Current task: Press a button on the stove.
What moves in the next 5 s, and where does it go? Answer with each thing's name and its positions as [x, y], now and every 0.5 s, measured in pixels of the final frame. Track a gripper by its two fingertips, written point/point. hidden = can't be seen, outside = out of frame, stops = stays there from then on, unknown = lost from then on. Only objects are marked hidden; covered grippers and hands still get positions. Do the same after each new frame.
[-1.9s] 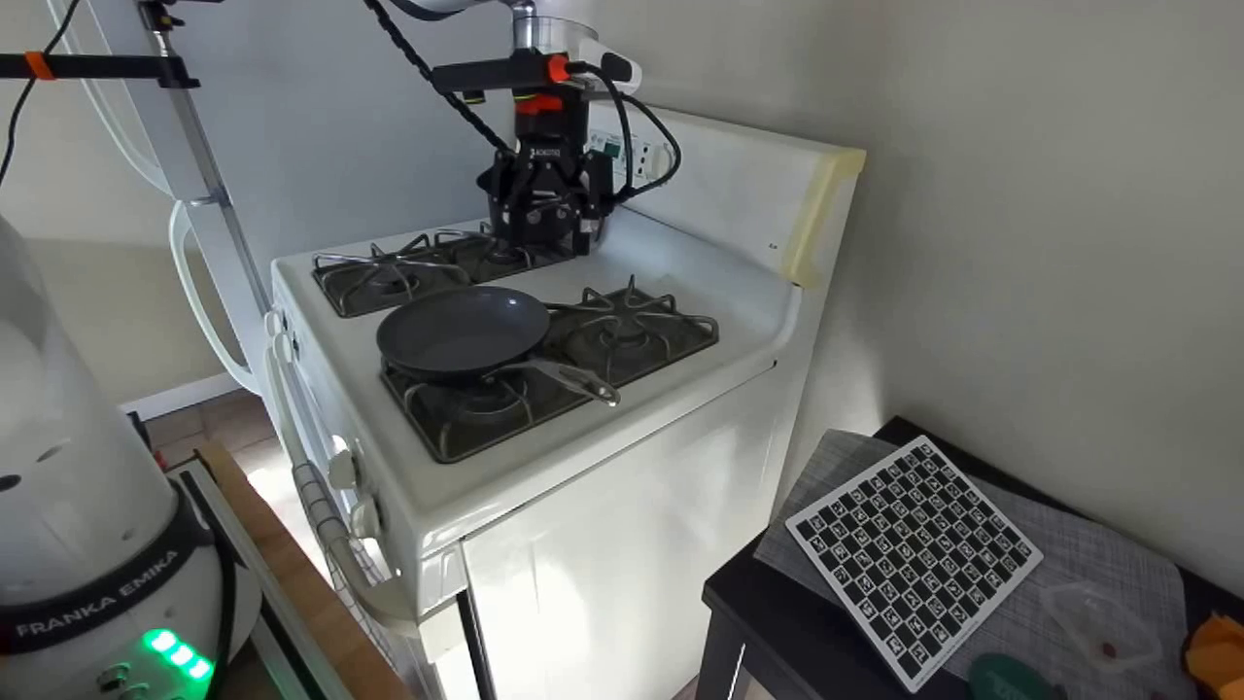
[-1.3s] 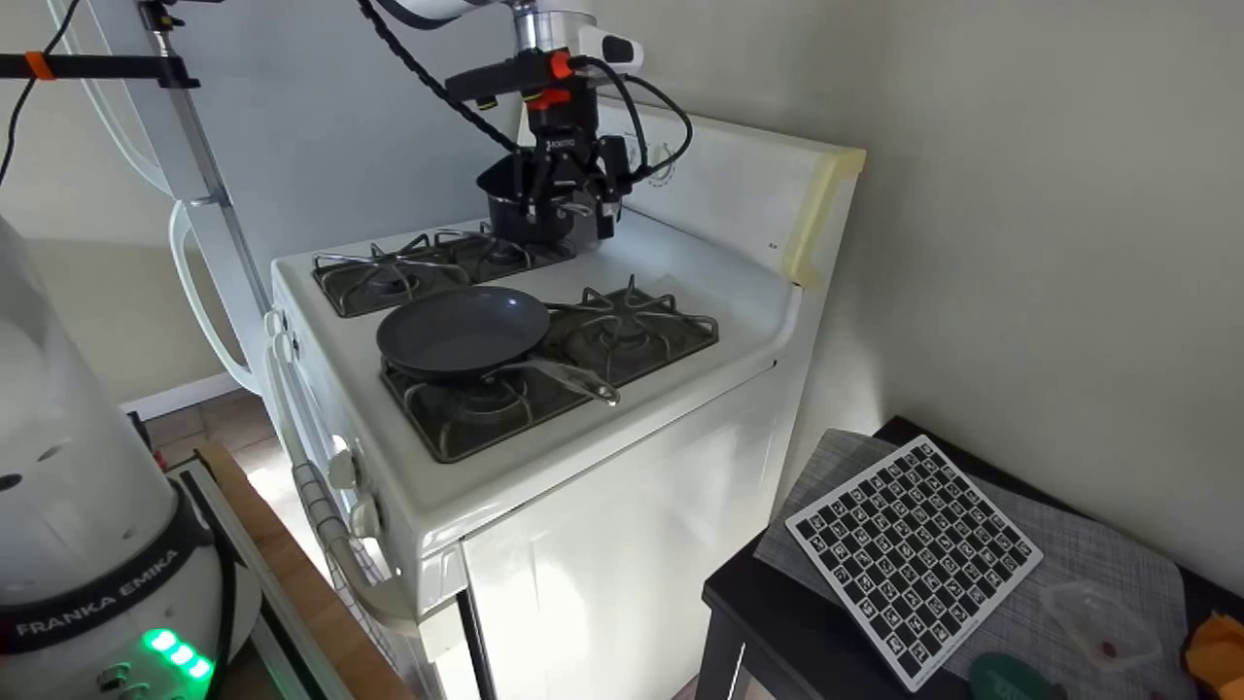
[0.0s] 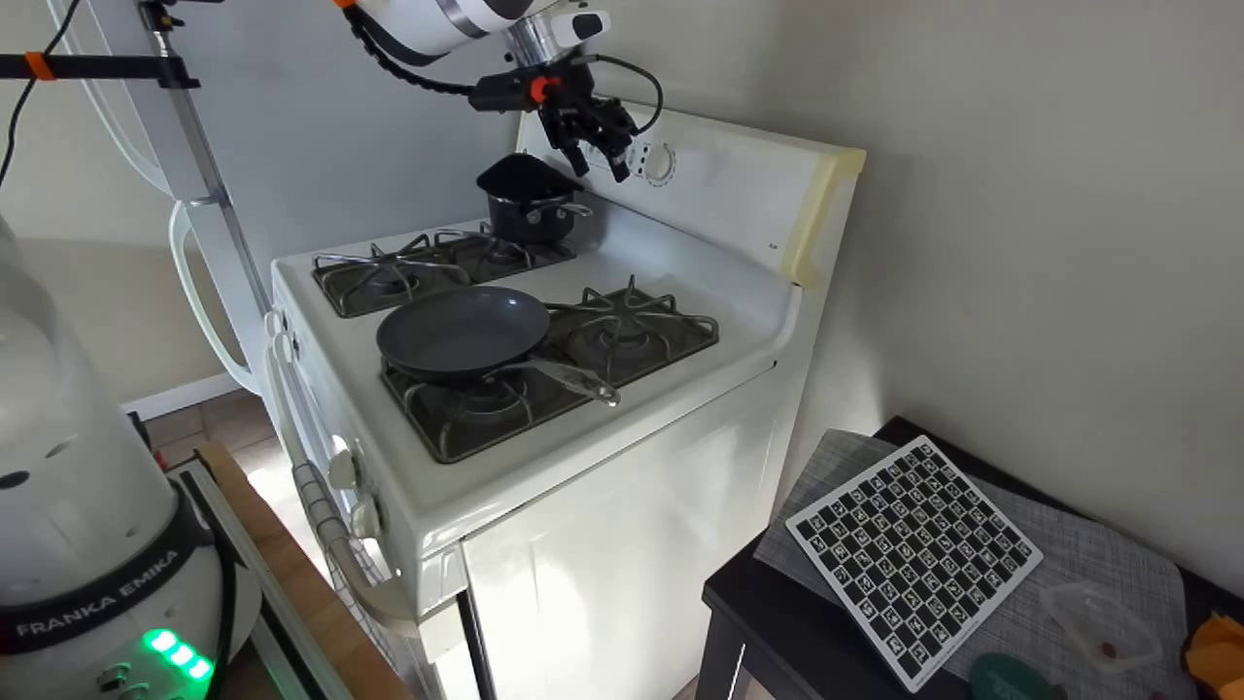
gripper: [624, 179]/[586, 176] [623, 178]/[586, 175] [608, 165]/[575, 157] [606, 164]/[577, 154] [604, 165]/[591, 161] [594, 162]/[594, 162] stops

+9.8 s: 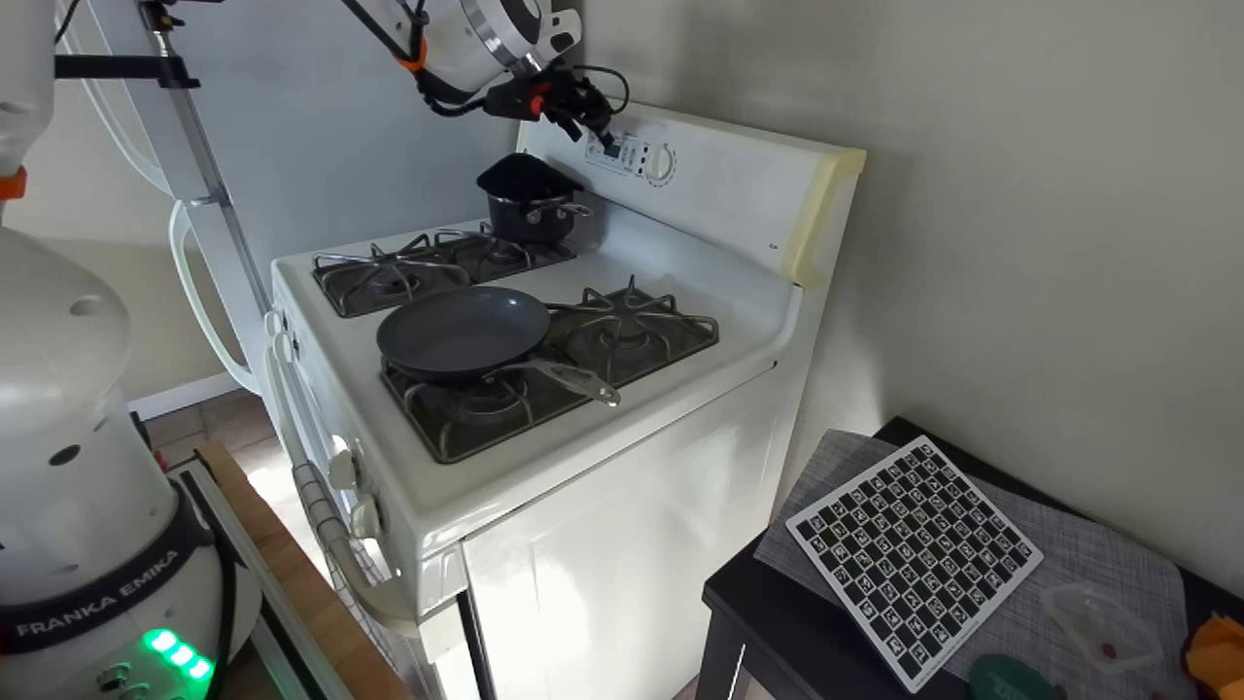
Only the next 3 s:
gripper: [610, 143]/[580, 139] [610, 136]/[581, 133] [608, 128]/[579, 127] [600, 113]/[574, 115] [591, 96]/[568, 100] [571, 79]/[551, 85] [563, 61]/[544, 68]

